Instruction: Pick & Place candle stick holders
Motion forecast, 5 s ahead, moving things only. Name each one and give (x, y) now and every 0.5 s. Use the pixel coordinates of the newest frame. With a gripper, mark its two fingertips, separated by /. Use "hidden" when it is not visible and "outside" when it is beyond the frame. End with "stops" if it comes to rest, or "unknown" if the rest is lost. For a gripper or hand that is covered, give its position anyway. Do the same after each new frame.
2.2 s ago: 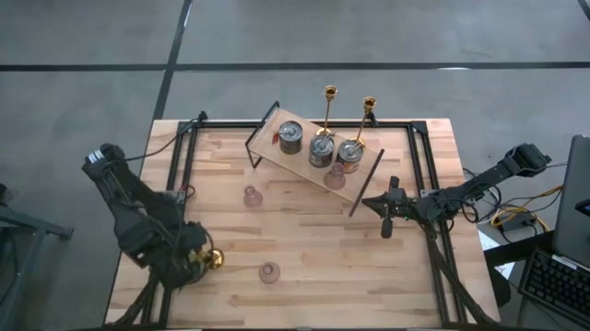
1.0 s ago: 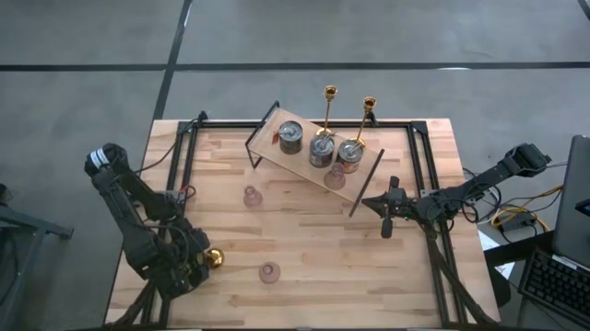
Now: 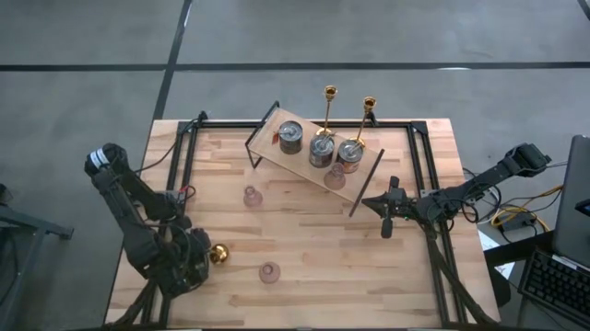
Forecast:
gold candlestick holder: (212, 254) (219, 217) (248, 148) (275, 85) (286, 97) (287, 111) stops
robot's left gripper: (210, 250)/(211, 254) (219, 215)/(221, 219) (241, 125)/(243, 128) (261, 79)/(264, 82) (283, 92)/(284, 96) (284, 106)/(285, 109) (286, 106)/(288, 109) (289, 97)/(293, 105) (271, 92)/(275, 102) (263, 114)/(266, 124) (271, 149)/(273, 155)

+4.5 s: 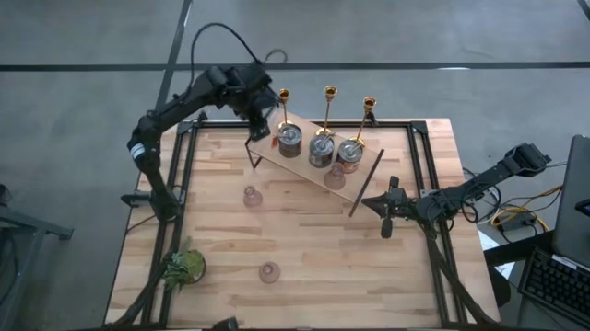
robot's left gripper: (263, 114)/(266, 124) (271, 149)/(273, 155) (283, 149)/(286, 151) (281, 155)/(284, 156) (282, 150)/(285, 153) (279, 151)/(282, 156) (298, 163)/(300, 167) (297, 152)/(298, 154) (291, 146)/(292, 147) (307, 167)/(308, 168) (315, 170)/(315, 170)

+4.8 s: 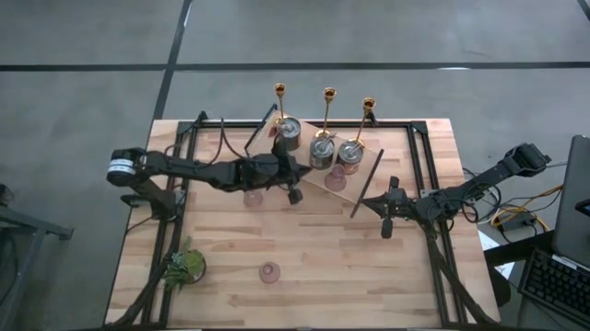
pink glass candle holder: (252, 196) (252, 196) (252, 196) (252, 196) (252, 196) hidden hidden (252, 197) (252, 200) (253, 203) (259, 208)
robot's left gripper: (312, 166)/(312, 167) (316, 168)/(316, 168) (319, 165)/(319, 165) (316, 157)/(316, 157) (300, 181)/(301, 181) (260, 189)/(262, 197) (252, 191)/(255, 204) (252, 193)/(254, 203) (251, 205)/(251, 207) (252, 205)/(252, 207) (259, 202)/(259, 203)

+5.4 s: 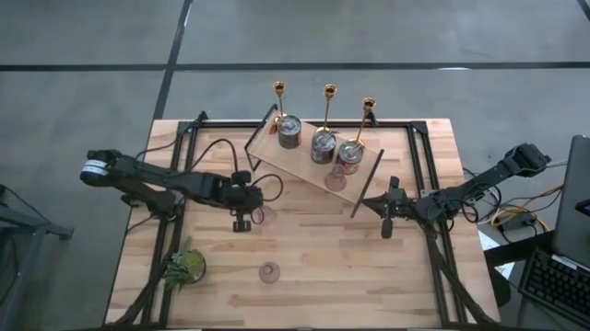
pink glass candle holder: (264, 212) (264, 212) (264, 212) (265, 207) (270, 198) (277, 186) (285, 175) (295, 165) (301, 159) stops
robot's left gripper: (259, 205)/(259, 205) (260, 205)/(260, 205) (261, 206)/(261, 206) (264, 200)/(264, 200) (268, 196)/(268, 196) (271, 183)/(271, 183) (277, 167)/(277, 167) (287, 156)/(287, 156) (301, 157)/(301, 157) stops

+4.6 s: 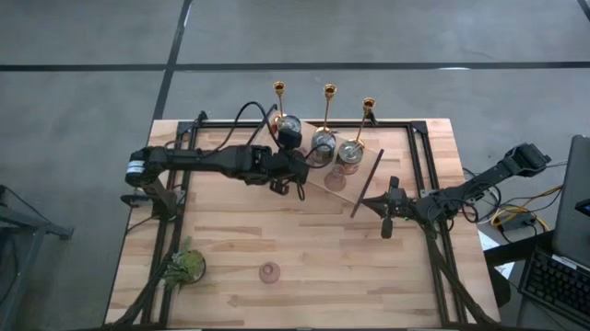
pink glass candle holder: (269, 272) (269, 272) (269, 272) (269, 272) (269, 272) (269, 271) (267, 267) (266, 264) (262, 255) (261, 241) hidden
robot's left gripper: (299, 154)/(299, 155) (300, 153)/(299, 155) (293, 166)/(293, 169) (279, 227)/(278, 236) (273, 274)/(269, 292) (266, 273)/(264, 290) (266, 270)/(264, 283) (268, 270)/(265, 282) (263, 256)/(263, 260) (263, 238)/(262, 240) (270, 224)/(269, 225)

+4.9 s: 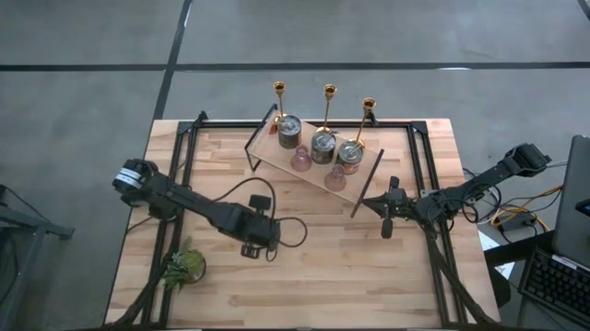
robot's left gripper: (269, 227)/(269, 228) (269, 219)/(269, 220) (266, 214)/(266, 214) (267, 210)/(267, 210) (265, 201)/(264, 201) (266, 179)/(266, 180) (266, 152)/(266, 152) (268, 140)/(268, 140) (272, 139)/(272, 144) (254, 133)/(256, 144) (255, 176)/(255, 177)

